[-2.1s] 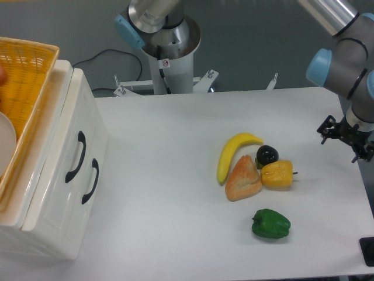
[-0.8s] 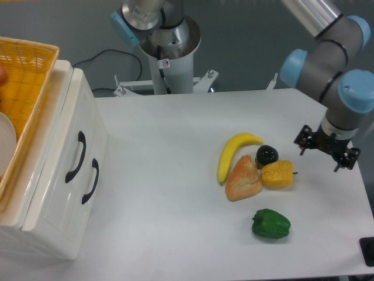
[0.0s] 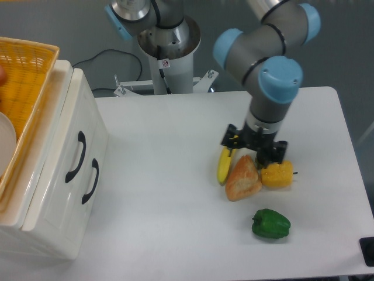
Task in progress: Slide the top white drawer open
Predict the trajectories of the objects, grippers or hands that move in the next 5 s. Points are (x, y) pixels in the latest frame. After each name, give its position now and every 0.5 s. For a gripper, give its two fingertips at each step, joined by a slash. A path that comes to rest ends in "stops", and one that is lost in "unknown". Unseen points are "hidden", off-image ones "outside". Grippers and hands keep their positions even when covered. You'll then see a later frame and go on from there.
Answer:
gripper: (266, 163)/(233, 153) (212, 160)/(180, 149) (175, 160)/(141, 150) (152, 163)/(119, 151) (142, 163)/(109, 151) (130, 163)/(97, 150) (122, 163)/(88, 150) (119, 163)/(86, 150) (118, 166)/(85, 152) (118, 168)/(87, 155) (116, 168)/(86, 155)

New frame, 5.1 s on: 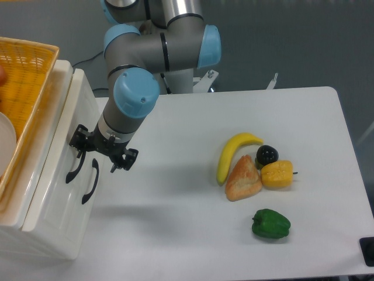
top white drawer: (25, 153) (27, 154) (29, 154) (31, 155) (33, 155) (36, 156) (39, 156) (42, 157) (49, 158) (57, 159) (66, 160)
gripper: (116, 168)/(86, 155) (114, 168)/(87, 157) (112, 168)/(88, 158) (109, 167)/(90, 159) (109, 167)/(92, 160) (110, 167)/(94, 160) (108, 166)/(97, 162) (108, 166)/(100, 163) (113, 167)/(105, 164) (120, 168)/(112, 165) (134, 170)/(126, 167)

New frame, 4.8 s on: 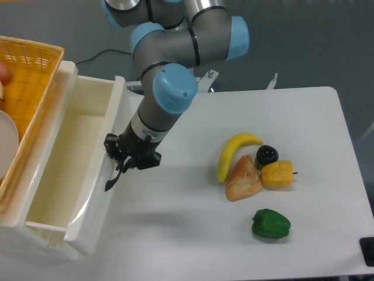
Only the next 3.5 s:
top white drawer: (62, 160) (74, 161) (86, 162) (95, 163) stops
gripper: (129, 169)/(121, 166) (143, 171)/(136, 168) (155, 172)/(147, 169) (165, 173)/(158, 171) (174, 175)/(157, 170) (176, 175)/(158, 169) (195, 176)/(167, 168) (235, 176)/(200, 168)

